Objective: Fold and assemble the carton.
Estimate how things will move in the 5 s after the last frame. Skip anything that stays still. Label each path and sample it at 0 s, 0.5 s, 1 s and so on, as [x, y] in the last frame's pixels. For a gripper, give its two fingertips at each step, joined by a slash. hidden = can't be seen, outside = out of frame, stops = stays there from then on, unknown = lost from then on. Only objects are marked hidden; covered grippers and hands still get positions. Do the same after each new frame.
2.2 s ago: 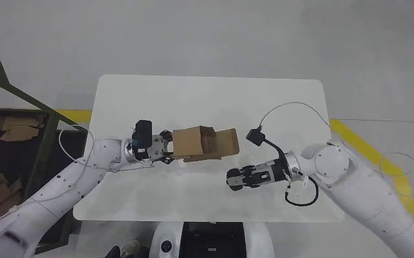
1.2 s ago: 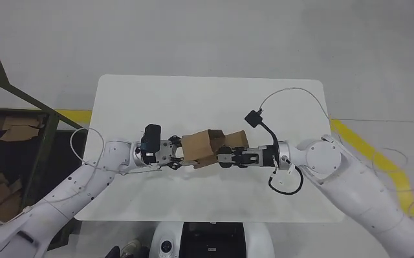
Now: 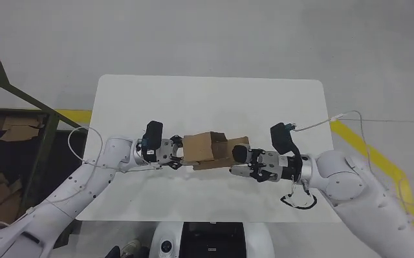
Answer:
brown cardboard carton: [211, 150] [213, 154] [217, 159] [224, 162] [220, 170] [224, 166] [227, 161] [226, 162] [225, 165] [224, 167] [220, 161]
robot's left gripper: [201, 140]/[200, 163] [204, 141]/[203, 164] [200, 129]/[196, 176] [184, 121]/[184, 165] [197, 122]/[197, 166] [195, 119]/[196, 163] [204, 137]/[200, 181] [213, 135]/[206, 173] [219, 141]/[210, 179] [222, 144]/[213, 182] [225, 153]/[221, 173]
robot's right gripper: [230, 172]/[233, 152] [219, 168]/[220, 166] [223, 167]/[223, 167] [229, 174]/[229, 173] [226, 183]/[226, 182] [228, 178]/[228, 177] [232, 168]/[232, 168] [229, 176]/[229, 175] stops

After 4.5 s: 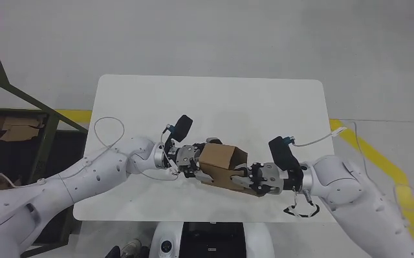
brown cardboard carton: [224, 167] [220, 161] [217, 155] [216, 152] [215, 150] [215, 148] [217, 145] [218, 145] [221, 151] [226, 157] [229, 159]
robot's left gripper: [222, 144]/[213, 182] [225, 153]/[221, 173] [214, 143]/[211, 163] [204, 133]/[205, 157] [199, 131]/[202, 156] [202, 131]/[205, 156] [204, 135]/[206, 159] [204, 134]/[206, 158] [209, 140]/[210, 165] [217, 147]/[216, 172] [218, 146]/[217, 171]
robot's right gripper: [230, 178]/[230, 178] [230, 177]/[230, 177] [242, 182]/[239, 153] [248, 168]/[247, 150] [241, 184]/[239, 175] [221, 179]/[221, 179] [221, 160]/[221, 160] [233, 156]/[233, 156] [243, 157]/[242, 155] [234, 157]/[234, 156] [228, 160]/[229, 160]

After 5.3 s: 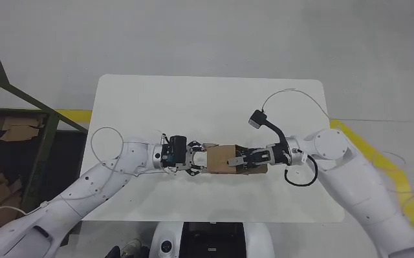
robot's left gripper: [218, 145]/[217, 174] [208, 132]/[209, 181] [201, 121]/[207, 169] [200, 124]/[209, 167] [191, 124]/[202, 163] [197, 125]/[208, 163] [197, 123]/[208, 161] [198, 124]/[208, 163] [198, 126]/[204, 167] [206, 133]/[209, 176] [216, 134]/[217, 176]
robot's right gripper: [227, 163]/[227, 163] [231, 151]/[231, 151] [224, 155]/[224, 155] [215, 156]/[215, 156] [217, 156]/[217, 156] [220, 154]/[220, 154] [221, 154]/[221, 154] [221, 154]/[221, 154] [226, 154]/[226, 154] [226, 155]/[227, 155] [223, 158]/[223, 158]

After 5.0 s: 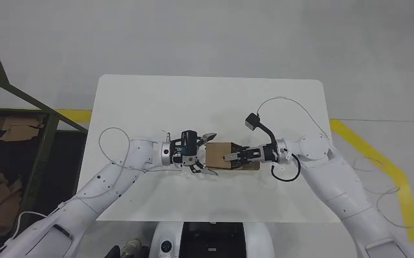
robot's left gripper: [216, 134]/[217, 176] [220, 137]/[220, 174] [219, 138]/[220, 172] [219, 139]/[220, 171] [214, 134]/[216, 166] [213, 133]/[216, 163] [218, 138]/[219, 169] stops
robot's right gripper: [223, 158]/[223, 158] [223, 157]/[223, 157] [223, 155]/[223, 155] [222, 154]/[224, 155] [242, 146]/[242, 148] [237, 164]/[237, 164] [236, 158]/[236, 158] [231, 159]/[231, 159] [246, 142]/[246, 142] [233, 153]/[233, 153] [241, 146]/[241, 146]

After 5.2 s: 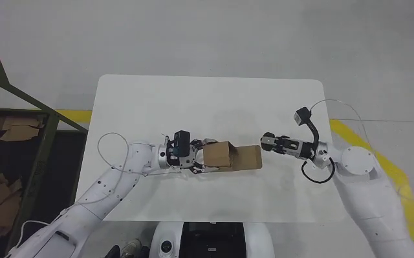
robot's right gripper: [260, 139]/[260, 139] [255, 149]/[255, 149] [244, 152]/[244, 152] [239, 155]/[239, 155] [239, 159]/[238, 160] [237, 160]/[237, 162] [236, 158]/[237, 160] [237, 156]/[237, 157] [236, 156]/[237, 158] [230, 159]/[231, 161] [237, 153]/[239, 156]

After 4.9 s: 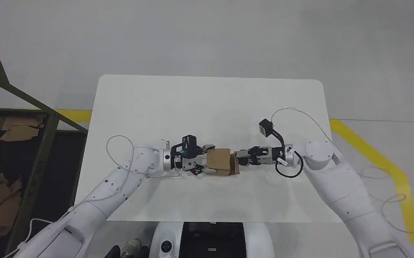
robot's left gripper: [215, 146]/[217, 172] [214, 147]/[216, 171] [214, 146]/[216, 170] [214, 147]/[216, 171] [215, 148]/[217, 172] [217, 149]/[218, 174] [216, 148]/[218, 172] [216, 148]/[217, 172] [216, 148]/[218, 171] [215, 147]/[217, 170] [211, 140]/[214, 180]
robot's right gripper: [235, 154]/[237, 157] [239, 158]/[240, 161] [236, 163]/[237, 166] [233, 162]/[234, 164] [232, 161]/[233, 163] [229, 161]/[230, 163] [233, 161]/[234, 165] [232, 169]/[233, 170] [228, 171]/[228, 171] [239, 167]/[239, 167] [243, 163]/[243, 163]

